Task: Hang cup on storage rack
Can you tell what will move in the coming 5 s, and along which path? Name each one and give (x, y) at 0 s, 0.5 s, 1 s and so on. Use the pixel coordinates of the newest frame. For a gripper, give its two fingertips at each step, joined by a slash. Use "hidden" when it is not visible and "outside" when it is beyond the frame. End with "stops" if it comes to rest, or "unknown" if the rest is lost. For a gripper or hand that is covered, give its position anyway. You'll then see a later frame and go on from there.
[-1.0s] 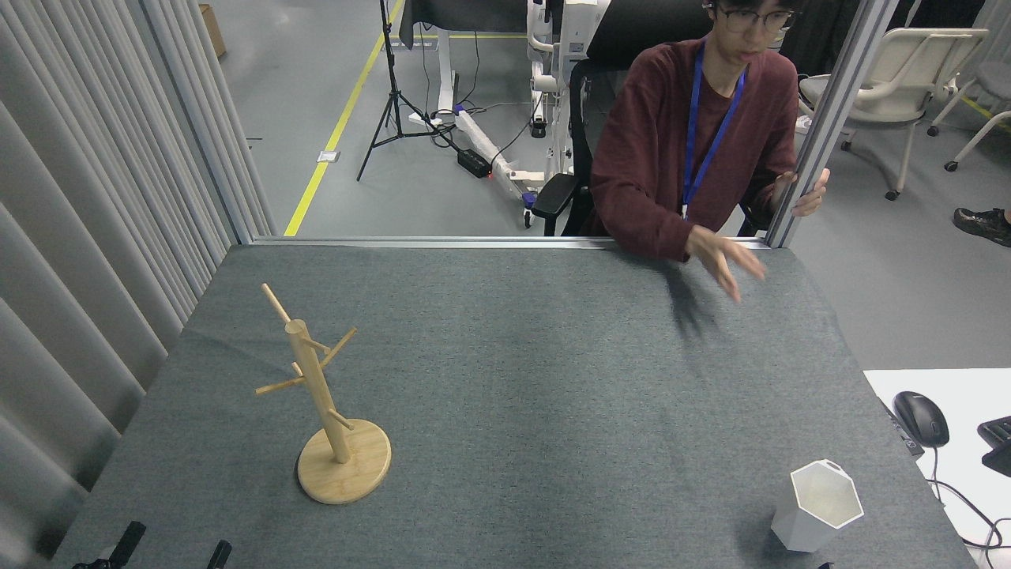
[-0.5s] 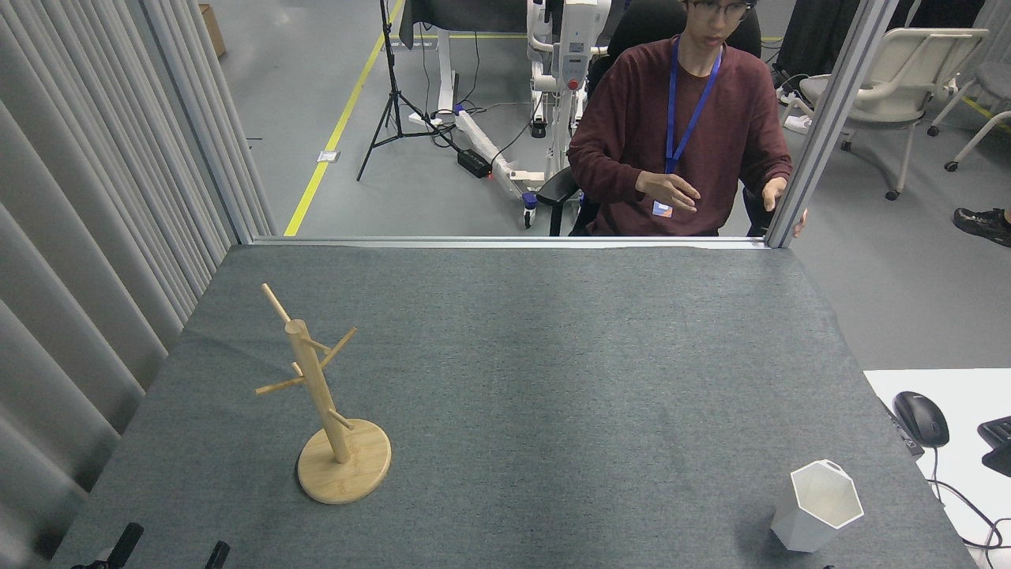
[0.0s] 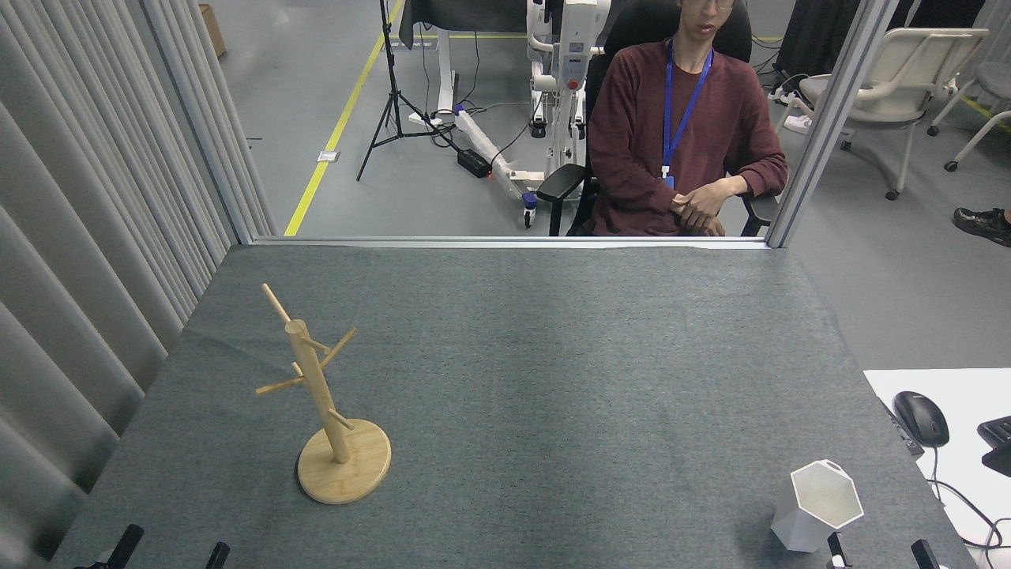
white hexagonal cup: (818, 506) (818, 505) (817, 503) (818, 505) (818, 506) (819, 504) (819, 499) (790, 446) (679, 456) (574, 489) (538, 503)
robot's left gripper: (143, 522)/(222, 537) (142, 525)/(221, 540) (141, 525)/(220, 540) (138, 525)/(217, 540) (137, 525)/(216, 540) (133, 526)/(213, 541) (139, 523)/(218, 539) (370, 461)/(423, 518) (509, 494)/outside stops
robot's right gripper: (911, 539)/(835, 535) (868, 519)/(796, 525) (855, 507)/(786, 511) (859, 504)/(790, 506) (861, 495)/(792, 497) (851, 494)/(785, 495) (845, 482)/(792, 482) (808, 433)/(752, 446) (691, 442)/(636, 461) (583, 470)/(529, 501) (553, 485)/(499, 521)

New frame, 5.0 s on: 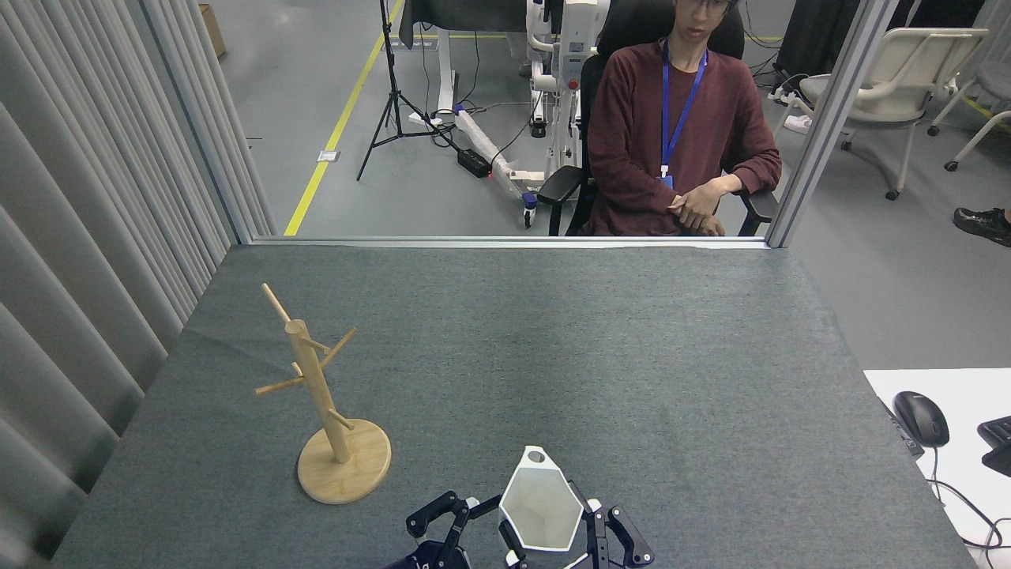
white hexagonal cup: (540, 503) (514, 513) (504, 517) (507, 519) (509, 520) (466, 511) (298, 471) (222, 448) (266, 426) (293, 415) (294, 418)
robot's left gripper: (508, 499)/outside (504, 499)/outside (515, 504)/(543, 559) (522, 507)/(537, 536) (525, 509)/(541, 539) (506, 508)/(523, 538) (278, 462)/(305, 477) (233, 418)/(261, 433) (275, 408)/(299, 426) (271, 393)/(327, 439) (199, 438)/(267, 473)
robot's right gripper: (557, 484)/(502, 520) (528, 492)/(472, 532) (520, 495)/(465, 537) (530, 495)/(461, 547) (539, 471)/(465, 526) (733, 439)/(667, 426) (772, 522)/(703, 520) (769, 521)/(699, 520) stops

